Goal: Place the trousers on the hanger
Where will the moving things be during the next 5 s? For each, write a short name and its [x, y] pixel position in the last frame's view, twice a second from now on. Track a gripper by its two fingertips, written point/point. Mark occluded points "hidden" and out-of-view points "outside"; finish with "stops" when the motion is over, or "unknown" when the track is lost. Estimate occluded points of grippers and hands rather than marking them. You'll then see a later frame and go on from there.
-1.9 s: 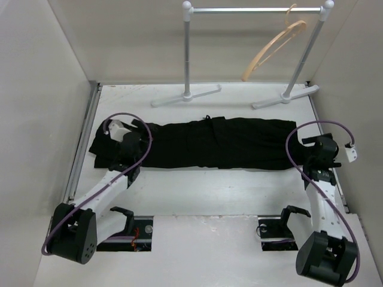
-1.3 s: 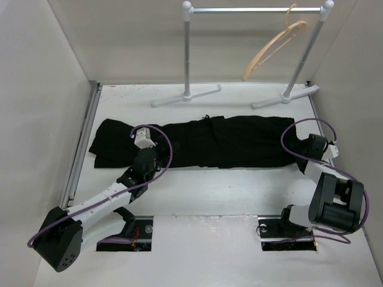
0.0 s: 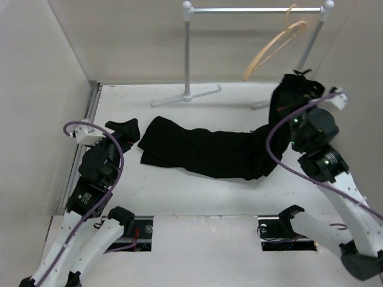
black trousers: [230, 141] [192, 142] [183, 144] [183, 144] [182, 145] [181, 147] [179, 149] stops
robot's left gripper: [120, 130]/[136, 119] [103, 145]/[118, 129] [92, 151]/[106, 133] [139, 135]/[145, 130] [141, 151]/[144, 148] [147, 131]/[159, 123] [207, 111]/[219, 112] [217, 125]/[225, 129] [217, 131]/[219, 132] [215, 118]/[217, 119] [197, 105]/[217, 110]
robot's right gripper: [284, 90]/[284, 90] [184, 86]/[184, 86] [139, 144]/[151, 142] [204, 134]/[206, 134] [233, 157]/[235, 158] [233, 149]/[243, 153] [229, 164]/[238, 167] [223, 165]/[232, 169] [227, 169]/[228, 169] [229, 170]/[229, 170] [226, 162]/[239, 168]

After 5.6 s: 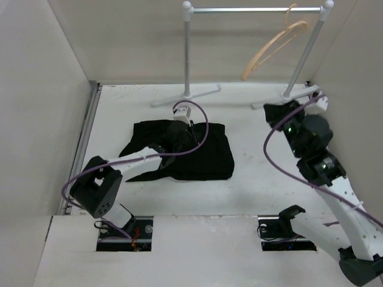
beige clothes hanger: [276, 45] [275, 45] [279, 41] [279, 48] [267, 85] [252, 125] [251, 136] [250, 147] [249, 152] [246, 150] [231, 149]
robot's left gripper: [198, 133]/[200, 133] [186, 140]/[192, 139] [183, 151]/[192, 151] [178, 151]/[194, 151] [182, 147]/[197, 147] [216, 135]/[229, 136] [232, 149]/[242, 151] [238, 149]/[243, 150] [240, 148]/[250, 150] [245, 151]/[248, 152] [229, 151]/[232, 151]
robot's right gripper: [265, 104]/[268, 105] [256, 52]/[268, 61] [253, 50]/[255, 51] [253, 57]/[254, 57] [252, 78]/[253, 78] [232, 150]/[232, 150] [228, 166]/[228, 166] [230, 171]/[230, 171] [231, 170]/[232, 171] [229, 169]/[230, 169] [244, 157]/[245, 157]

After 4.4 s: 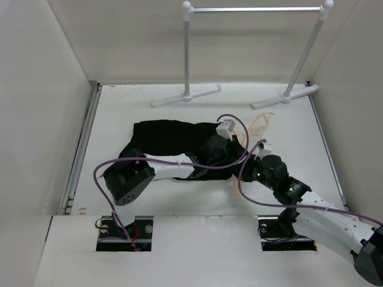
black trousers: [180, 151] [180, 151] [180, 151] [179, 151] [178, 151] [178, 151] [194, 137] [199, 138] [201, 139] [205, 138] [212, 138]
beige clothes hanger: [250, 150] [231, 149] [230, 149] [227, 148] [223, 148] [220, 147] [213, 143] [198, 148] [197, 149] [203, 142] [212, 137]
robot's left gripper: [244, 151]/[247, 151] [229, 150]/[231, 151] [229, 150]/[232, 150] [225, 148]/[228, 147] [221, 149]/[223, 148] [218, 151]/[220, 150] [213, 150]/[215, 149] [195, 146]/[197, 145] [192, 146]/[194, 146] [203, 138]/[206, 138] [213, 132]/[216, 132]
robot's right gripper: [229, 169]/[230, 169] [241, 161]/[243, 162] [240, 149]/[240, 149] [227, 139]/[232, 141] [221, 141]/[227, 143] [222, 141]/[222, 141] [240, 121]/[240, 121] [250, 124]/[250, 124] [251, 126]/[252, 126] [237, 124]/[239, 125] [209, 159]/[216, 154]

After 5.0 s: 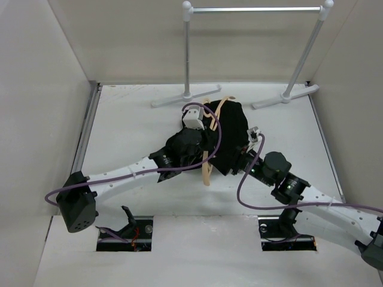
black trousers: [212, 138] [214, 138] [222, 133] [245, 111] [267, 85] [262, 77] [257, 69] [260, 69] [271, 69] stops
beige clothes hanger: [212, 136] [214, 137] [221, 131] [241, 102] [262, 72] [262, 59] [262, 46] [269, 46] [279, 42] stops
robot's left gripper: [213, 132]/[216, 132] [216, 134]/[219, 135] [207, 127]/[224, 127] [176, 123]/[196, 123] [153, 137]/[173, 135] [153, 140]/[172, 137] stops
robot's right gripper: [209, 159]/[216, 154] [198, 159]/[203, 156] [202, 157]/[204, 156] [215, 139]/[217, 138] [239, 69]/[241, 69] [232, 68]/[233, 69] [241, 52]/[242, 53] [255, 47]/[255, 49] [265, 42]/[266, 43] [262, 46]/[263, 47] [265, 48]/[269, 55]

